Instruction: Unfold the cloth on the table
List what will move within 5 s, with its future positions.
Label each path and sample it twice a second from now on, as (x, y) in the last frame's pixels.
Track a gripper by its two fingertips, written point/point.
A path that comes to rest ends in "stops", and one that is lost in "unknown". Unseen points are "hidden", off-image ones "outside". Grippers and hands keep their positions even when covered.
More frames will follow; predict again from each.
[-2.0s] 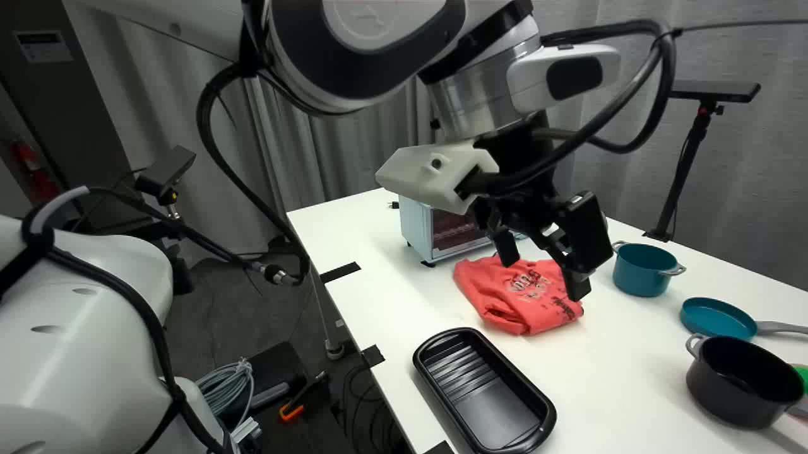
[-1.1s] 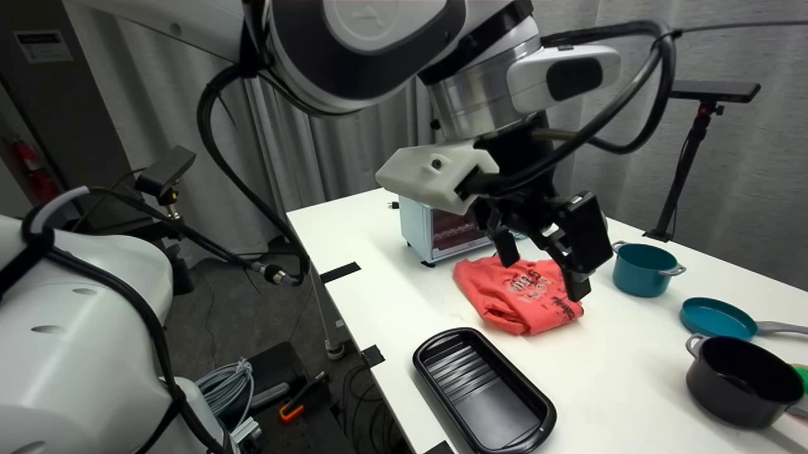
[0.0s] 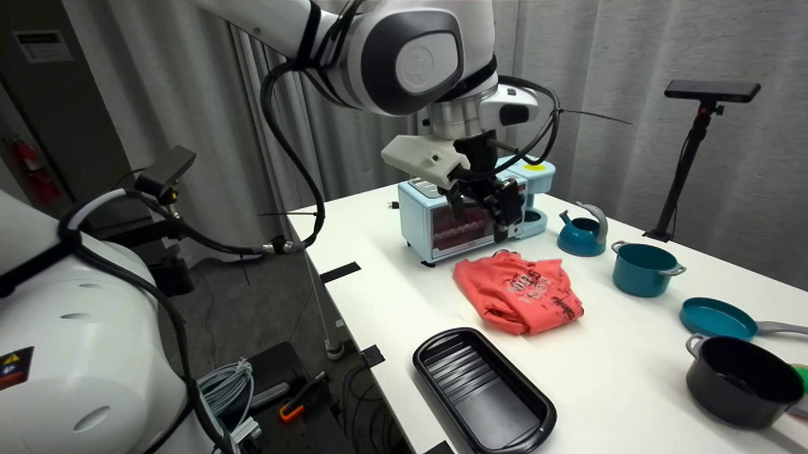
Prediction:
gripper: (501, 240)/(463, 220) (506, 222)/(472, 204) (512, 222)/(478, 204) (500, 225)/(468, 207) (461, 232)/(433, 217) (464, 260)/(438, 247) (470, 279)/(448, 265) (478, 283)/(459, 269) (483, 279)/(463, 264) (481, 280)/(459, 265) (474, 284)/(455, 270)

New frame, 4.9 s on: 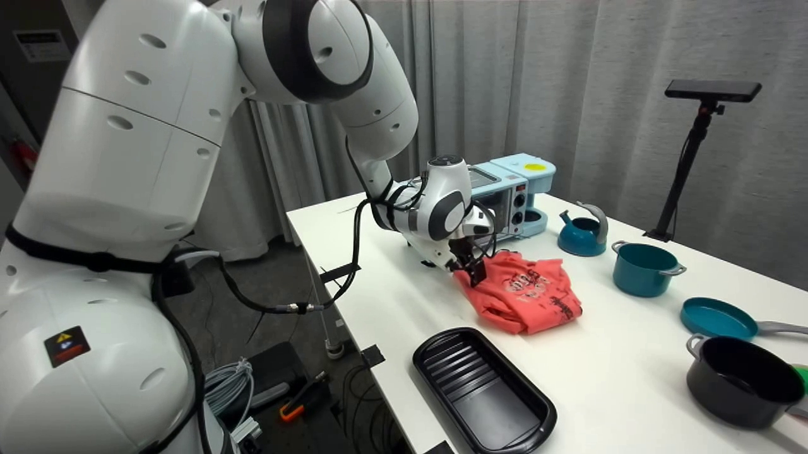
red printed cloth: (519, 293) (520, 293) (520, 293) (541, 300) (558, 305) (577, 316) (597, 327) (614, 351) (615, 371) (612, 380) (612, 381)
gripper: (474, 285)/(453, 269) (471, 278)/(463, 272) (479, 277)/(476, 275) (518, 280)/(514, 278) (558, 272)/(554, 269) (602, 290)/(598, 286) (677, 328)/(671, 324) (714, 388)/(707, 384) outside outside (665, 448)/(637, 415)

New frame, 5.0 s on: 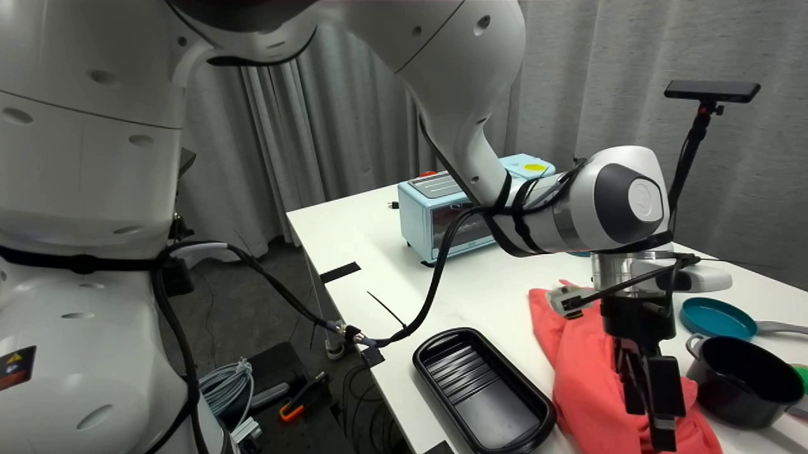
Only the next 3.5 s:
gripper: (665, 448)/(637, 415) (640, 437)/(625, 399) (635, 434)/(619, 394) (635, 433)/(619, 393) (618, 413)/(608, 374) (608, 383)/(603, 342) (592, 362)/(590, 321) (589, 360)/(587, 318)

